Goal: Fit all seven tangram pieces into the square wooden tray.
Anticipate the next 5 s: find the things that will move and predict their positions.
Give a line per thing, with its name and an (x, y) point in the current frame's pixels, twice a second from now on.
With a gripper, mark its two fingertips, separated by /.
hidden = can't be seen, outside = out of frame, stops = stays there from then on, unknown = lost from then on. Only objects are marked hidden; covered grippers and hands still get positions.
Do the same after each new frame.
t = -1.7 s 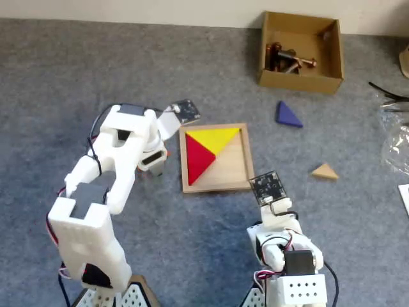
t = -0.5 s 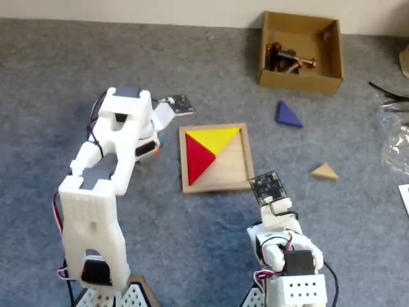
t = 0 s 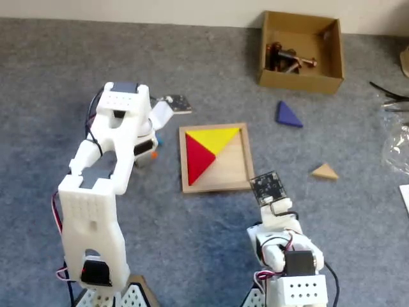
orange parallelogram piece: (142, 152) hidden hidden hidden (227, 150) (227, 151) (227, 153) (227, 152) (227, 151) (229, 151) (229, 155)
left gripper: (141, 166)/(140, 146) (153, 152)/(151, 138) (182, 166)/(179, 151) (210, 158)/(203, 145) (226, 157)/(216, 145) (232, 159)/(220, 147) (233, 160)/(221, 148) (234, 160)/(221, 147) (236, 159)/(221, 147) (231, 150)/(216, 139) (218, 142)/(208, 134)

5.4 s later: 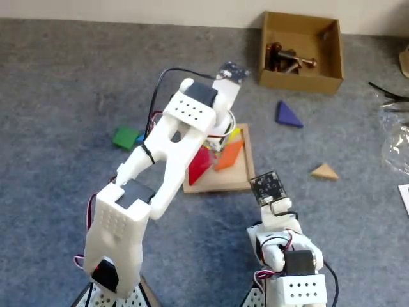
left gripper: (213, 158)/(202, 145) (206, 161)/(200, 152) (214, 166)/(208, 157) (217, 167)/(211, 159) (219, 164)/(214, 157) (222, 160)/(217, 154) (221, 157)/(216, 150) (214, 182)/(209, 175) (211, 181)/(206, 173) (210, 172)/(205, 164) (211, 166)/(205, 159)

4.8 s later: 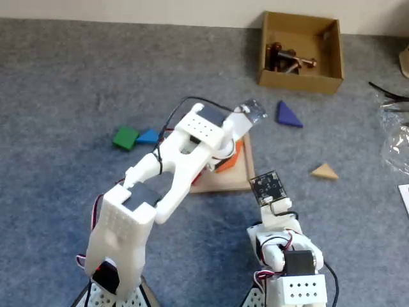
orange parallelogram piece: (230, 156) (230, 156) (230, 156) hidden hidden (235, 154) (236, 154) (237, 153) (238, 153) hidden hidden
left gripper: (210, 166)/(205, 159) (211, 166)/(206, 159) (211, 168)/(206, 161) (219, 176)/(214, 169) (223, 168)/(218, 161) (223, 162)/(218, 155) (224, 159)/(219, 152) (225, 158)/(220, 151) (227, 156)/(222, 149) (242, 173)/(237, 166) (250, 176)/(245, 169)

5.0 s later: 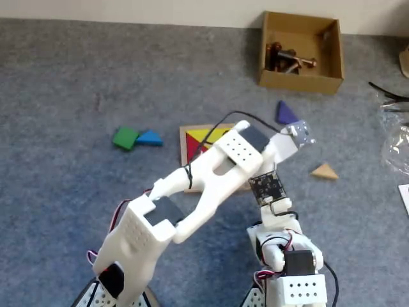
left gripper: (250, 176)/(245, 169) (251, 177)/(246, 170) (247, 181)/(243, 174) (243, 182)/(240, 175) (239, 174)/(236, 167) (239, 161)/(236, 154) (240, 156)/(237, 149) (241, 153)/(238, 146) (237, 156)/(233, 149) (231, 159)/(227, 152) (227, 162)/(222, 155)

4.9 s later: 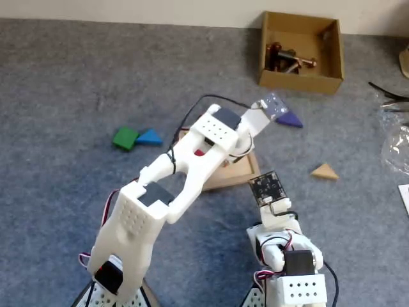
orange parallelogram piece: (233, 150) (233, 150) (233, 150) hidden hidden (238, 146) (240, 135) stops
left gripper: (227, 162)/(222, 155) (227, 161)/(222, 153) (224, 164)/(219, 157) (225, 166)/(220, 159) (226, 168)/(220, 161) (233, 159)/(228, 152) (234, 146)/(229, 140) (226, 137)/(221, 130) (212, 125)/(207, 119) (194, 126)/(189, 119) (130, 123)/(123, 115)

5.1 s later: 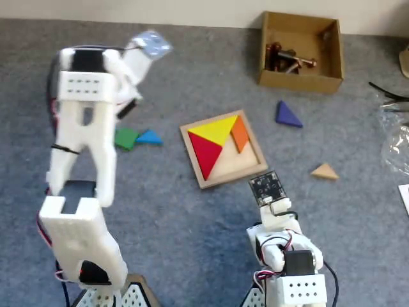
small light blue triangle: (149, 138) (149, 138) (149, 138) (149, 138) (149, 138) (149, 138) (151, 127) (151, 125) hidden hidden (150, 125)
left gripper: (116, 122)/(108, 114) (123, 130)/(98, 117) (134, 136)/(107, 119) (149, 140)/(128, 121) (151, 144)/(132, 122) (147, 150)/(135, 123) (146, 134)/(140, 120) (148, 135)/(141, 120) (157, 145)/(150, 124) (164, 132)/(154, 116) (171, 120)/(158, 109)

